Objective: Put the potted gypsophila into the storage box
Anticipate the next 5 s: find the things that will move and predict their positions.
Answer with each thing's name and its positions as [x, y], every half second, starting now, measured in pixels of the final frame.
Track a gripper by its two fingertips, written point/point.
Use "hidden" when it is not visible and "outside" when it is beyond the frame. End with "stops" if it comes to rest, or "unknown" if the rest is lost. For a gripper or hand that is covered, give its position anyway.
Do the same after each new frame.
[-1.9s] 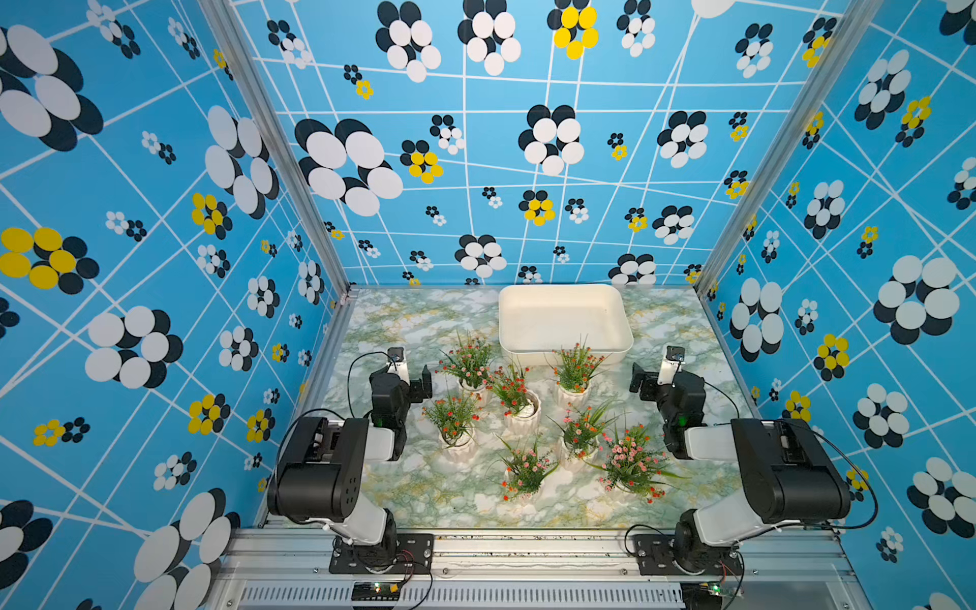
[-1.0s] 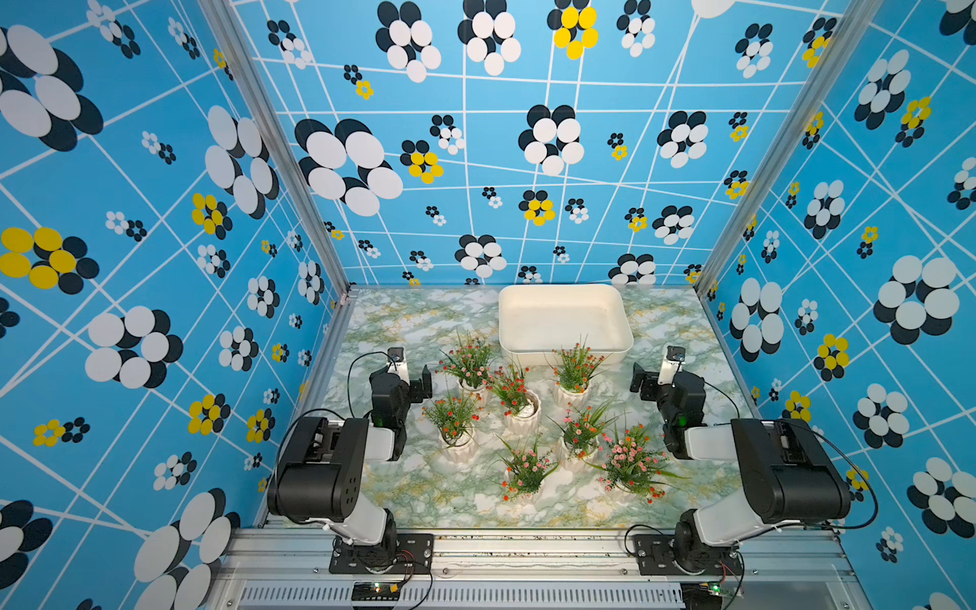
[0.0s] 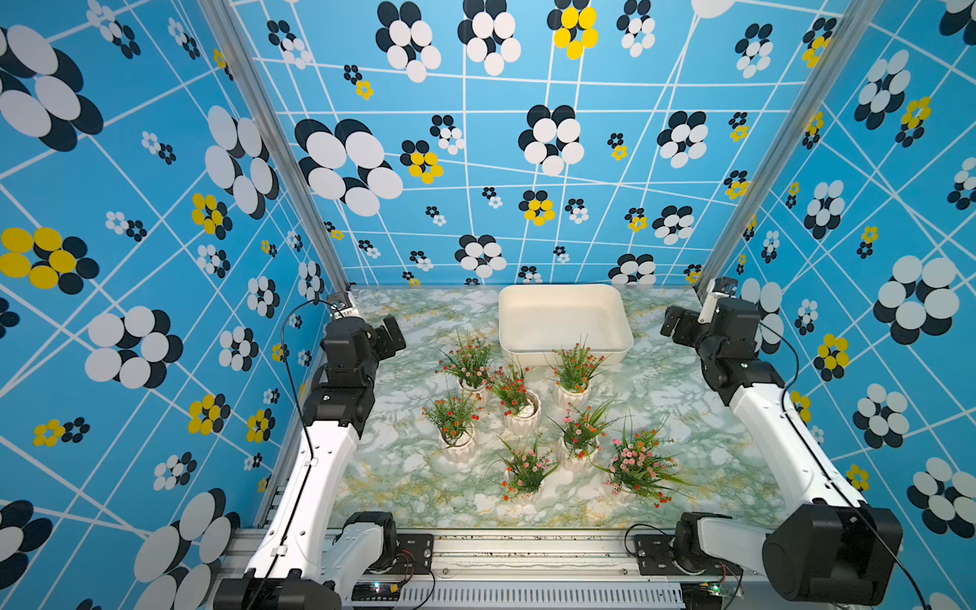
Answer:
potted gypsophila with orange flowers: [575, 374] [575, 374] [575, 374] [574, 374] [576, 374] [576, 371] [580, 332] [605, 314] [611, 318] [607, 324] [608, 326]
robot's left gripper: [347, 331]/[391, 317] [376, 395]/[414, 374] [384, 407]/[420, 384] [388, 406]/[423, 383] stops
robot's right gripper: [668, 310]/[709, 321] [644, 354]/[676, 364] [596, 383]/[619, 390] [586, 385]/[600, 389] [590, 386]/[595, 388] [592, 382]/[595, 382] [597, 340]/[600, 340] [621, 318]/[624, 318] [628, 325]/[631, 326] [622, 338]/[624, 339] [618, 339]/[625, 343]

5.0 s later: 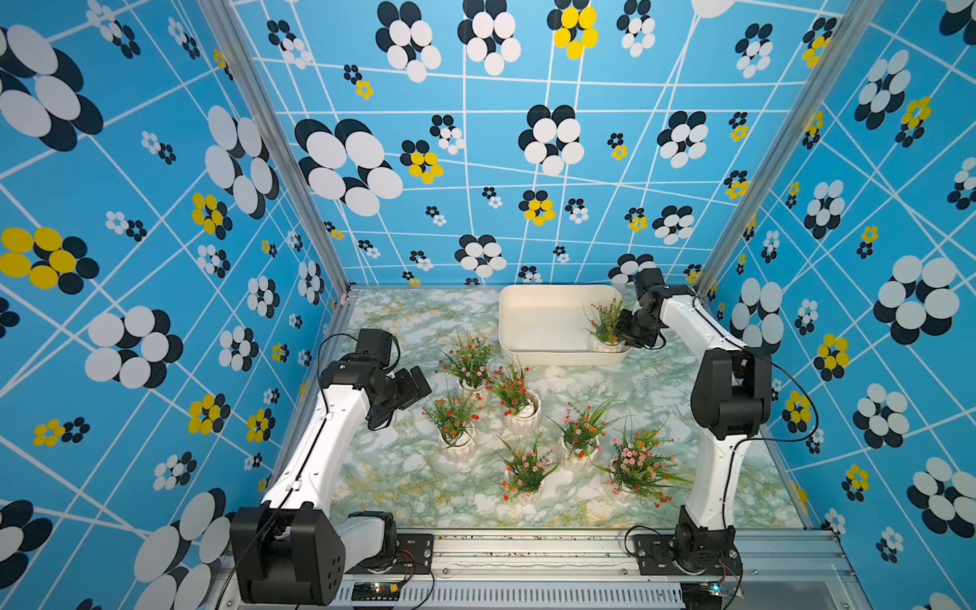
potted gypsophila with pale pink flowers: [471, 364] [471, 364] [472, 364] [474, 364] [474, 364] [474, 364] [476, 366] [476, 367] [477, 358] [504, 338] [532, 319]
robot's left gripper: [391, 412]/[426, 389] [395, 406]/[429, 384] [417, 394]/[450, 376] [431, 388]/[460, 374] [441, 388]/[463, 379] [447, 387]/[462, 381] [456, 384]/[461, 382] [455, 385]/[457, 384] [448, 377]/[450, 376] [451, 333]/[454, 332] [511, 310]/[514, 309]
robot's right gripper: [618, 339]/[625, 343] [628, 314]/[660, 330] [639, 361]/[676, 377] [641, 368]/[679, 384] [644, 376]/[681, 393] [644, 380]/[681, 397] [644, 380]/[681, 397] [645, 379]/[682, 396] [643, 378]/[680, 396] [642, 372]/[679, 389] [650, 359]/[687, 376]

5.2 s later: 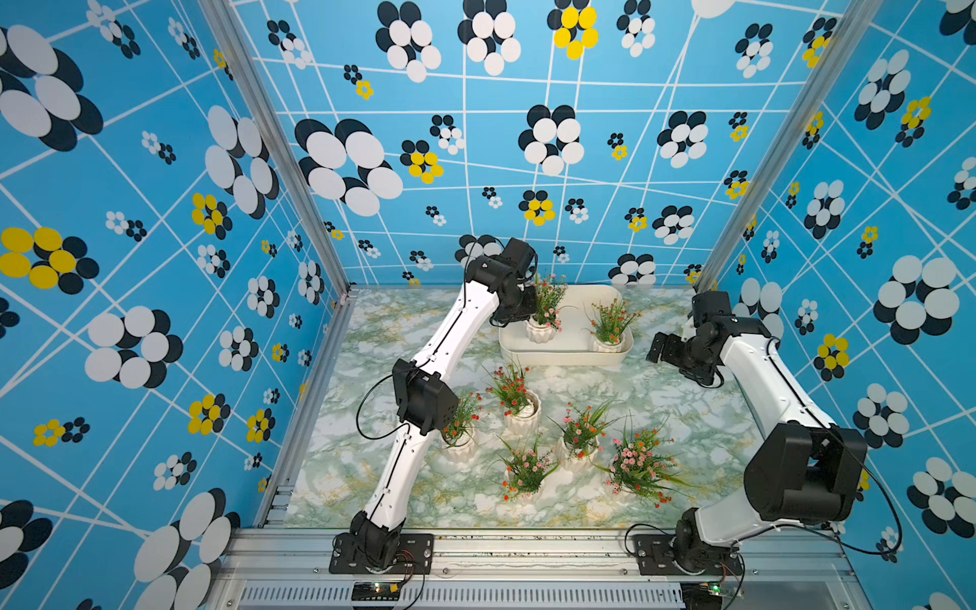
potted gypsophila with pale pink flowers: [543, 311] [554, 316] [565, 321] [574, 325] stops
robot's left gripper: [524, 315]/[527, 314] [547, 329]/[550, 328] [555, 332]/[558, 331] [557, 334]/[559, 333] [559, 333]/[565, 332] [550, 331]/[569, 328] [516, 291]/[557, 287] [438, 345]/[477, 332] [399, 377]/[436, 356] [407, 374]/[443, 354] [410, 373]/[445, 353]
robot's right gripper: [648, 358]/[684, 374] [642, 362]/[678, 378] [641, 363]/[676, 379] [640, 364]/[675, 381] [639, 366]/[674, 382] [642, 366]/[678, 382] [616, 362]/[651, 369] [541, 378]/[570, 374] [534, 390]/[555, 386] [532, 399]/[544, 397] [533, 399]/[536, 399]

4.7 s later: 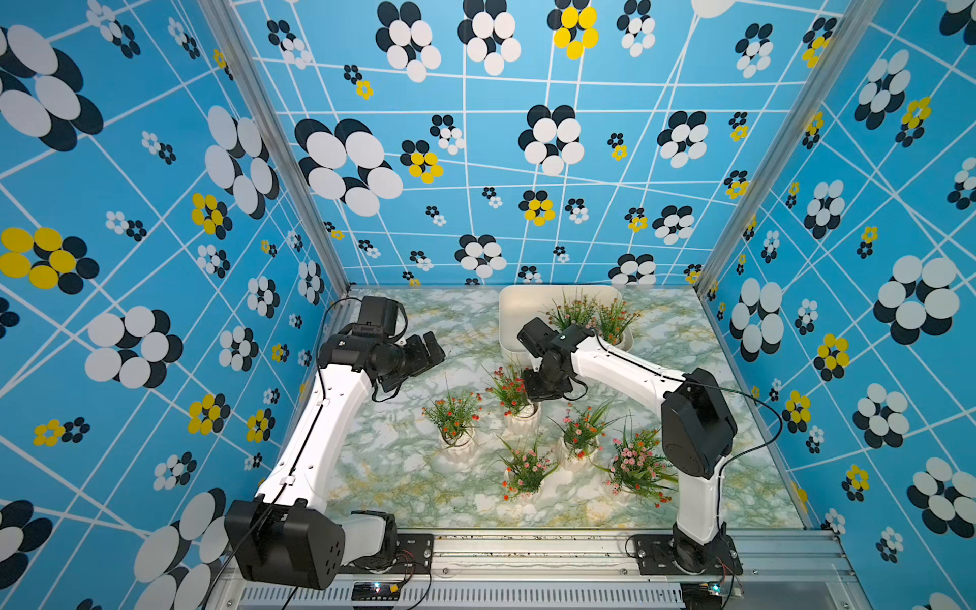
potted gypsophila with red flowers: [515, 396] [514, 392] [520, 345] [547, 302] [597, 269] [617, 267] [614, 279] [609, 290] [605, 297] stops
robot's left gripper: [409, 373]/[444, 353] [410, 374]/[445, 354] [411, 374]/[445, 354] [410, 375]/[445, 355] [409, 370]/[444, 350] [409, 368]/[444, 348] [408, 368]/[443, 348] [408, 368]/[443, 348] [408, 372]/[443, 352] [402, 381]/[434, 356] [387, 439]/[417, 409]
robot's right gripper: [532, 399]/[541, 397] [533, 400]/[536, 399] [535, 362]/[538, 361] [563, 308]/[565, 309] [612, 277]/[614, 278] [637, 273]/[639, 275] [626, 296]/[628, 298] [619, 303]/[621, 304] [616, 310]/[618, 312] [616, 306]/[625, 311] [646, 263]/[683, 280]

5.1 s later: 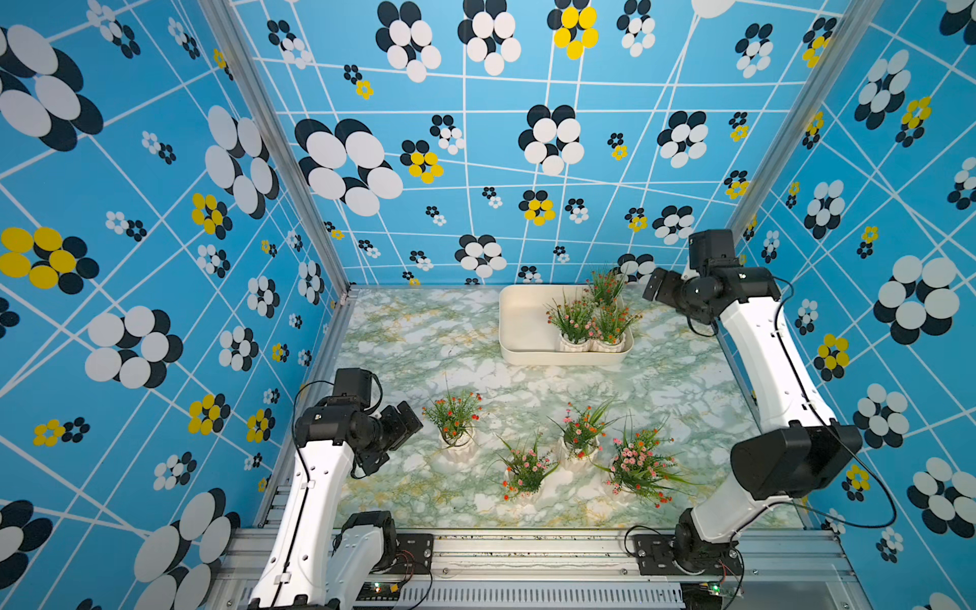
potted gypsophila with pink flowers: [453, 421] [453, 421] [455, 420] [457, 419] [461, 419] [466, 417] [472, 416] [477, 404] [486, 376] [506, 322] [535, 309]
robot's left gripper: [389, 454]/[421, 424] [409, 460]/[438, 437] [423, 452]/[447, 436] [435, 446]/[448, 438] [443, 437]/[447, 435] [448, 434]/[452, 432] [452, 429]/[456, 428] [457, 418]/[460, 416] [462, 399]/[466, 398] [487, 332]/[491, 331] [518, 312]/[521, 311]
robot's right gripper: [647, 291]/[686, 307] [642, 372]/[682, 388] [645, 375]/[683, 392] [651, 383]/[689, 402] [651, 391]/[690, 410] [654, 389]/[692, 408] [655, 388]/[693, 407] [655, 388]/[693, 408] [654, 388]/[693, 408] [652, 390]/[691, 409] [650, 383]/[688, 401]

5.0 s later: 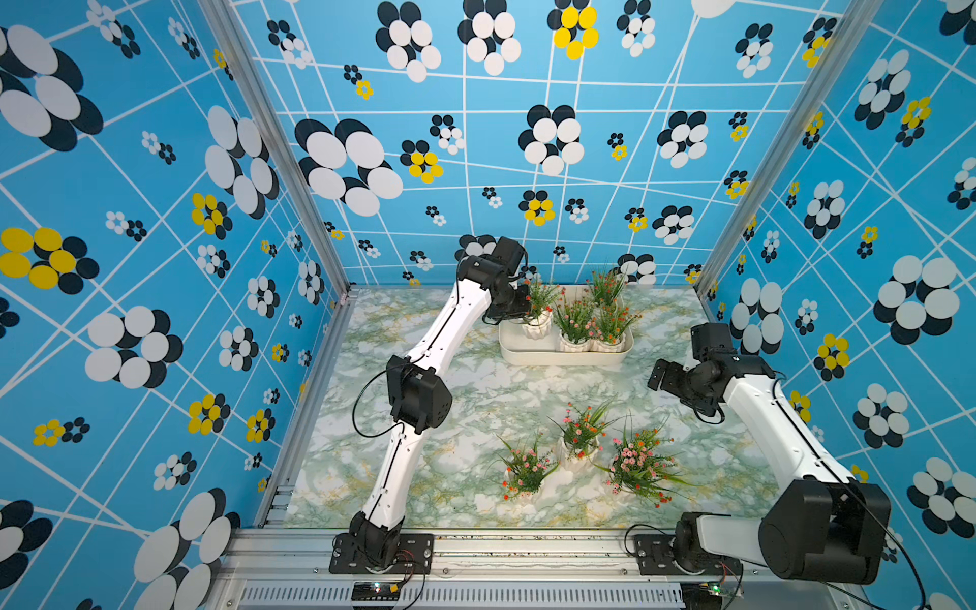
robot's left gripper: [519, 313]/[522, 312] [516, 327]/[520, 327] [520, 333]/[523, 333] [526, 335]/[529, 335] [528, 335]/[534, 334] [524, 338]/[541, 336] [509, 319]/[541, 315] [478, 347]/[510, 341] [472, 350]/[503, 341] stops
robot's right gripper: [650, 383]/[688, 401] [648, 385]/[685, 403] [645, 386]/[683, 404] [644, 384]/[681, 402] [643, 384]/[679, 402] [644, 397]/[682, 413] [628, 411]/[665, 422] [600, 421]/[631, 424] [590, 432]/[613, 430] [591, 433]/[602, 432] [596, 425]/[599, 425]

